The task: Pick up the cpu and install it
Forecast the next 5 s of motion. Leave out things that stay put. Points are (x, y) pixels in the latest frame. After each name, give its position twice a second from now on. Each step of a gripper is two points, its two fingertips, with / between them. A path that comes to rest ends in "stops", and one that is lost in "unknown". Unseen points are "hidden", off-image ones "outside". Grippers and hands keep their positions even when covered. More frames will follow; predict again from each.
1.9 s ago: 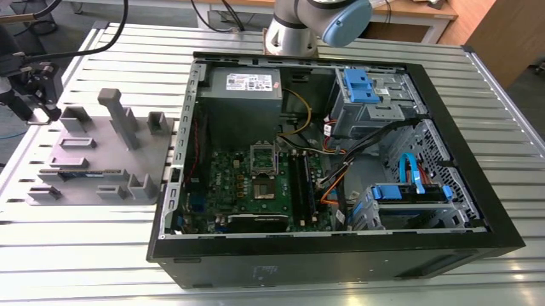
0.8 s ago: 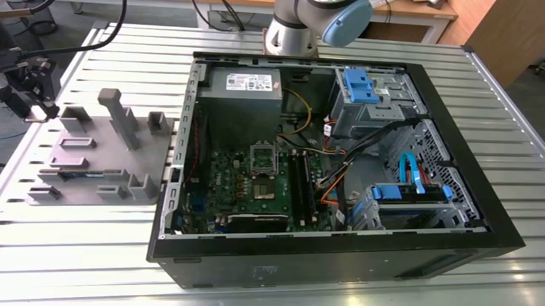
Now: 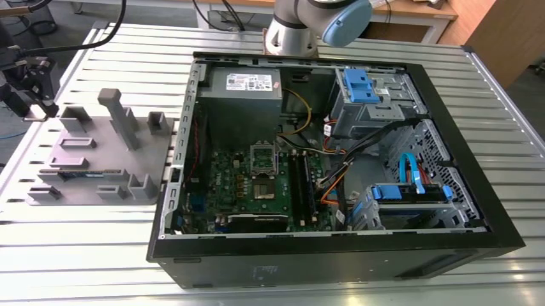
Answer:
square silver CPU: (37, 113) (36, 112) (35, 112) (34, 110) (31, 106) (25, 100) (19, 93) (14, 86) (9, 80) stops
gripper: (57, 119)/(33, 119) (57, 119)/(33, 119) (56, 118)/(32, 118) (55, 116)/(30, 116) (51, 112)/(26, 112) (46, 106)/(21, 106) (41, 99)/(14, 99) (36, 92)/(8, 92) (31, 86)/(3, 86) stops

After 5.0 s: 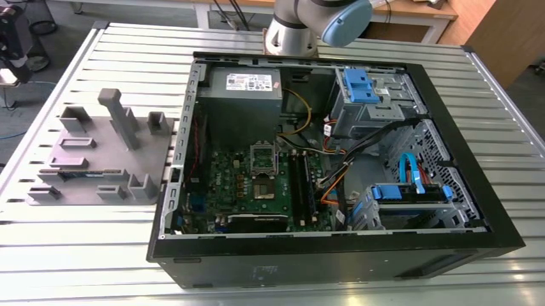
square silver CPU: (7, 77) (9, 77) (12, 77) (15, 77) (20, 77) (24, 78) (29, 78) (33, 78) (39, 79) (44, 79) (49, 79)
gripper: (30, 85)/(2, 85) (32, 85)/(4, 85) (35, 85)/(7, 85) (39, 85)/(11, 85) (43, 85)/(15, 85) (47, 85)/(19, 85) (51, 85)/(23, 85) (56, 85)/(28, 85) (60, 85)/(33, 85) (65, 85)/(38, 85) (71, 86)/(43, 86)

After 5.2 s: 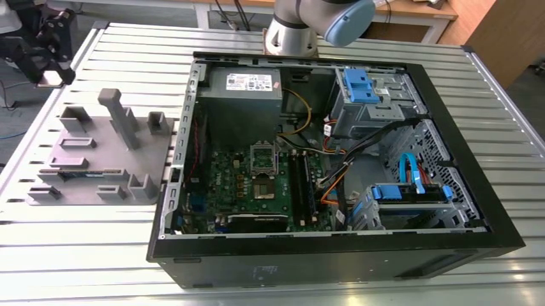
square silver CPU: (51, 79) (55, 79) (59, 79) (63, 80) (66, 80) (70, 81) (75, 81) (80, 81) (85, 81) (91, 82) (97, 82)
gripper: (73, 86)/(45, 86) (77, 86)/(49, 86) (80, 86)/(53, 86) (83, 86)/(56, 86) (87, 86)/(59, 86) (91, 86)/(63, 86) (95, 86)/(68, 86) (100, 86)/(72, 86) (105, 86)/(78, 86) (111, 86)/(84, 86) (117, 86)/(90, 86)

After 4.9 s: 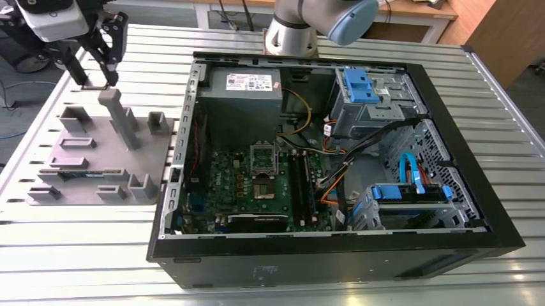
square silver CPU: (95, 82) (103, 82) (110, 82) (118, 82) (126, 82) (132, 82) (138, 82) (143, 82) stops
gripper: (116, 86)/(89, 86) (123, 86)/(96, 86) (130, 86)/(104, 86) (138, 87)/(111, 87) (144, 87)/(118, 87) (150, 87)/(124, 87) (156, 87)/(129, 87) (162, 87)/(136, 87) stops

